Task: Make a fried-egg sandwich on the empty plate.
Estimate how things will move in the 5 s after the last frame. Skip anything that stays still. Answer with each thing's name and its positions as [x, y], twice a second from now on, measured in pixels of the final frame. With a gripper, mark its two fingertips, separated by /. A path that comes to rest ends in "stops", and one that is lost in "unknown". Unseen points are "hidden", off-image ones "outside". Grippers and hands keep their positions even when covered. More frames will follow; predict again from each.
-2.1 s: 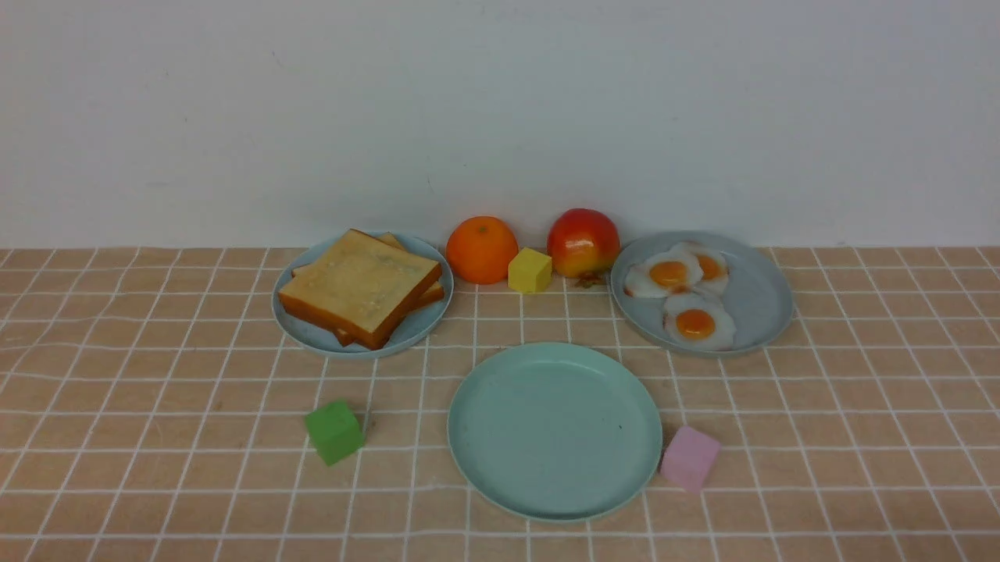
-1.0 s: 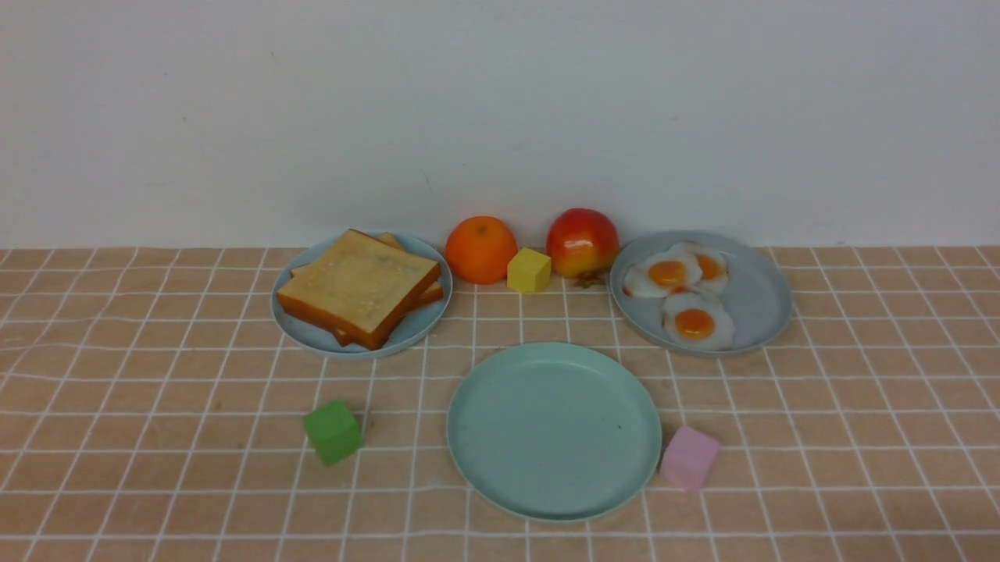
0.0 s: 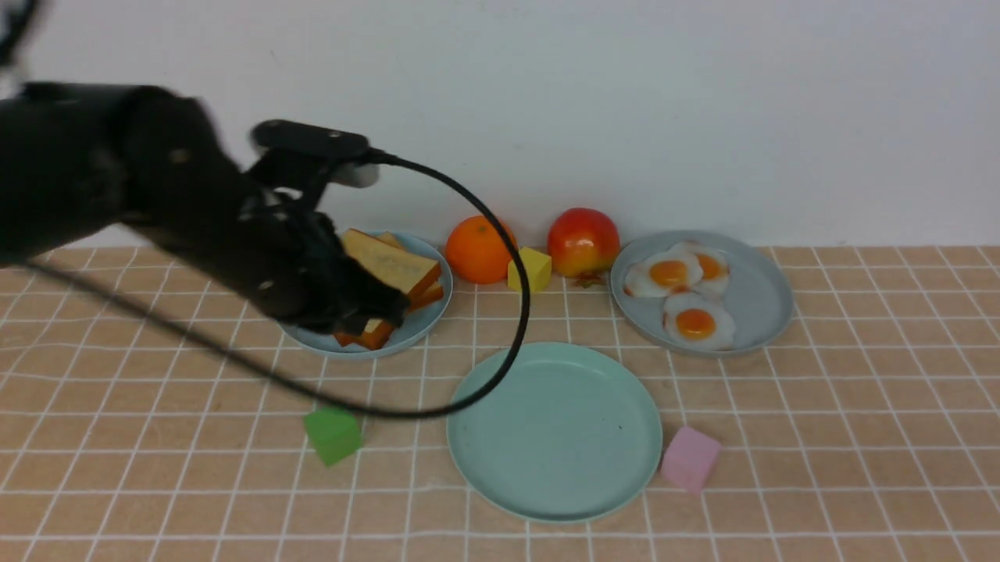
slice of toast: [359, 287] [359, 287] [358, 284] [367, 281] [484, 346] [553, 410] [552, 432] stops
robot's left gripper: [355, 324]/[355, 325] [371, 271]/[410, 293] [381, 296]/[400, 309] [387, 262]/[391, 264] [554, 406]/[558, 411] [571, 431]/[576, 438] [570, 385]/[607, 427] [413, 288]/[413, 288] [277, 346]/[277, 346] [280, 328]/[280, 328] [280, 328]/[280, 328]
robot's right gripper: outside outside outside outside outside outside [972, 432]/outside [782, 297]/[824, 302] [693, 261]/[725, 272] [674, 261]/[703, 273] [675, 259]/[704, 271]

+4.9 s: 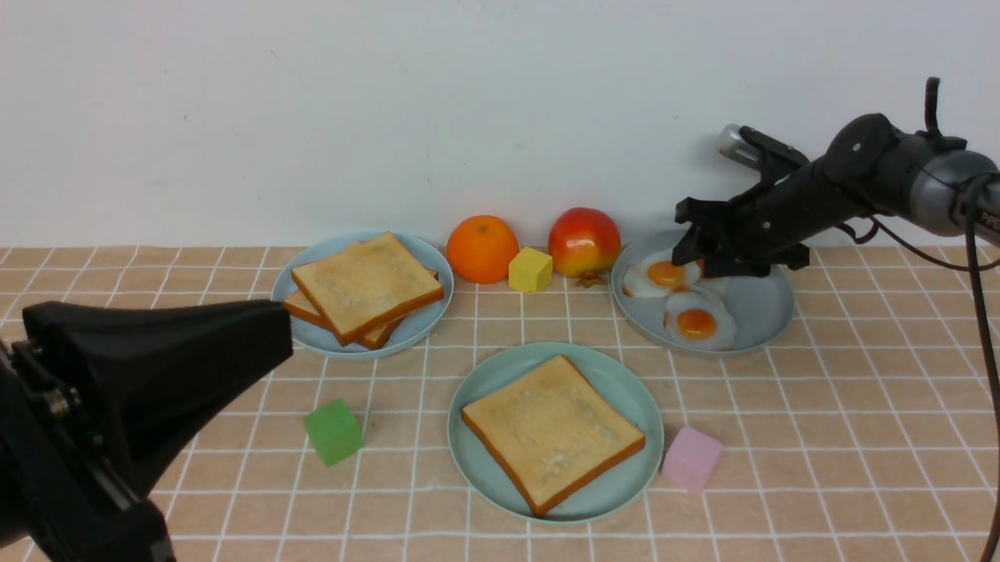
fried egg: [661, 273] [658, 273] [654, 272] [664, 240] [573, 363] [546, 422] stops
slice of toast: [366, 289] [366, 289] [366, 289] [366, 289] [366, 289] [366, 289] [366, 289] [366, 289] [366, 289] [365, 285] [387, 253]
robot's left gripper: [280, 328]/[280, 328] [280, 328]/[280, 328] [280, 328]/[280, 328] [266, 334]/[268, 335] [244, 361]/[247, 363] [243, 361]/[248, 364] [315, 454]/[318, 456] [366, 308]/[366, 308] [346, 312]/[370, 337] [355, 320]/[362, 328] [360, 288]/[360, 289]
robot's right gripper: [676, 257]/[705, 268] [679, 263]/[698, 271] [683, 263]/[690, 266] [698, 181]/[705, 183] [594, 358]/[601, 360] [570, 398]/[581, 402] [662, 312]/[684, 313] [921, 317]/[923, 316] outside outside [998, 405]/outside

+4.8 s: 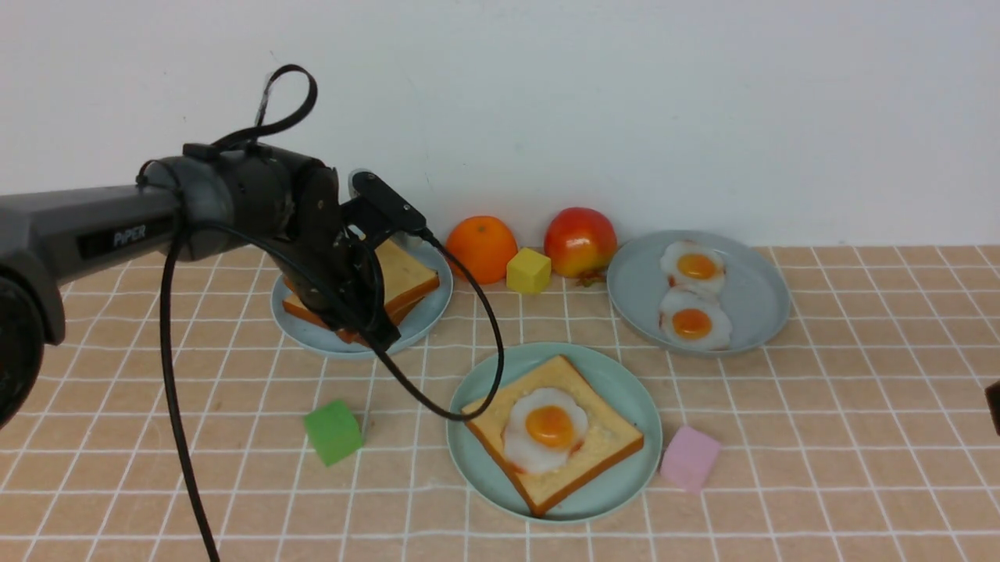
slice of toast: [364, 281] [427, 249] [517, 368] [556, 423] stops
robot's left gripper: [358, 321]/[359, 321] [441, 300]/[442, 301] [543, 449]/[543, 449] [543, 460]/[551, 471] [555, 429]/[584, 458] [403, 281]/[403, 281] [232, 477]/[232, 477] [262, 560]/[262, 560] outside stops
robot's right gripper: [995, 405]/[998, 403] outside outside outside outside outside outside outside outside outside outside

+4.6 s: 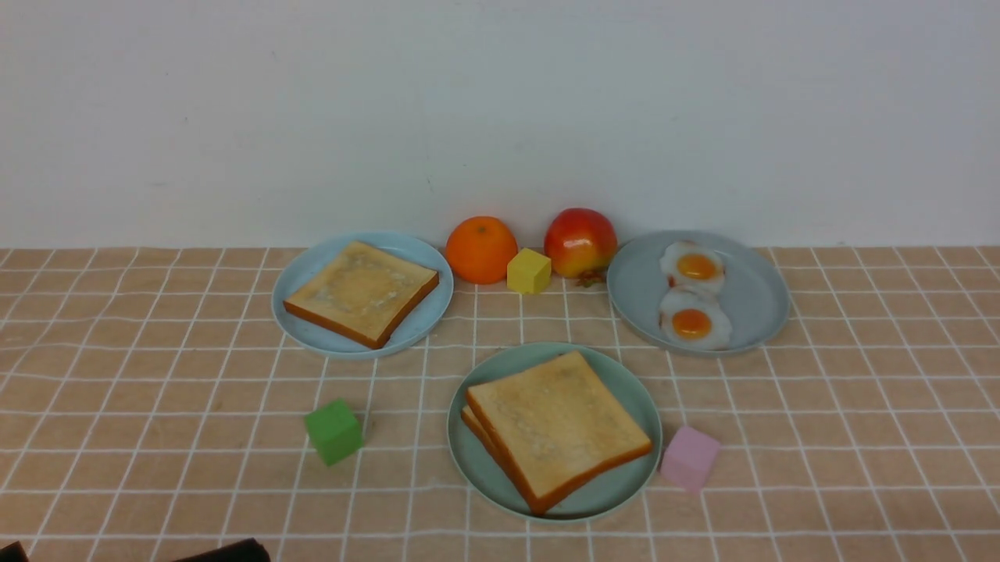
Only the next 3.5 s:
robot's left gripper: outside outside outside [5, 475]/[5, 475] outside stops

